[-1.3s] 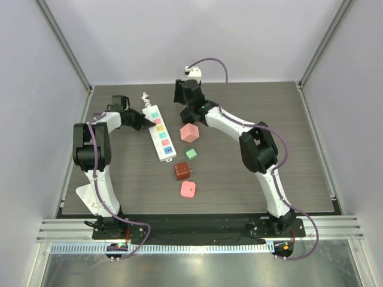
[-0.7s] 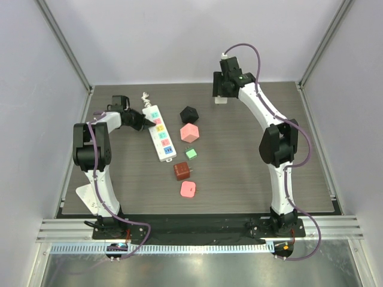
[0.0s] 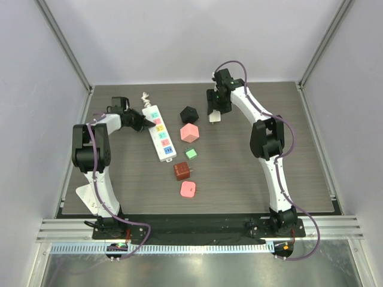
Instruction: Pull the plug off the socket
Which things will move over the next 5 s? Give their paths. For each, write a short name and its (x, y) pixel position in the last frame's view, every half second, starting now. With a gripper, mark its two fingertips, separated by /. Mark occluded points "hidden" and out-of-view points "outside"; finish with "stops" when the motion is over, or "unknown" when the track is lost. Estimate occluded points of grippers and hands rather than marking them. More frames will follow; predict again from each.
white power strip with coloured sockets: (159, 133) (159, 133) (159, 133) (159, 133) (159, 133) (158, 133) (145, 131) (117, 127) (101, 123) stops
robot's left gripper: (154, 124)/(154, 124) (152, 125)/(156, 118) (151, 122)/(163, 112) (150, 132)/(167, 125) (153, 136)/(171, 131) (153, 141)/(170, 137) (137, 138)/(153, 138) (106, 130)/(122, 133) (93, 123)/(111, 128) (102, 107)/(122, 110) (153, 129)/(174, 135)
robot's right gripper: (209, 114)/(220, 114) (207, 114)/(218, 114) (205, 115)/(220, 114) (215, 111)/(232, 110) (231, 114)/(248, 115) (235, 112)/(252, 113) (235, 112)/(252, 113) (234, 113)/(251, 113) (234, 113)/(250, 113) (234, 112)/(252, 113) (223, 124)/(243, 124)

